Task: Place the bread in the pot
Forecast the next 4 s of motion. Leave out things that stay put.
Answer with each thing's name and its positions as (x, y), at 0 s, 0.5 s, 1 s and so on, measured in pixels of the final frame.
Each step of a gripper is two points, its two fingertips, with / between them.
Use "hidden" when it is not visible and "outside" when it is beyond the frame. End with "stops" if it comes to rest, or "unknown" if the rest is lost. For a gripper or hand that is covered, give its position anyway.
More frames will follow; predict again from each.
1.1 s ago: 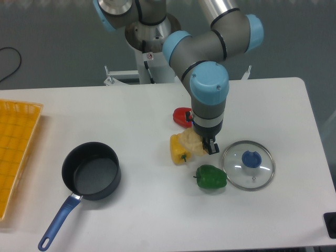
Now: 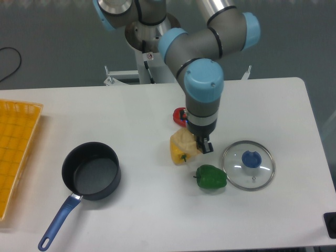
piece of bread: (186, 141) (153, 149) (120, 157) (95, 165) (96, 172) (97, 178) stops
gripper: (201, 148)/(200, 144) (166, 152)/(165, 148) (127, 160)/(126, 156) (103, 166)/(102, 162) (96, 172)/(94, 164) (97, 177)/(92, 160) (98, 178)/(92, 158) (110, 180)/(104, 159) (155, 178)/(143, 153)

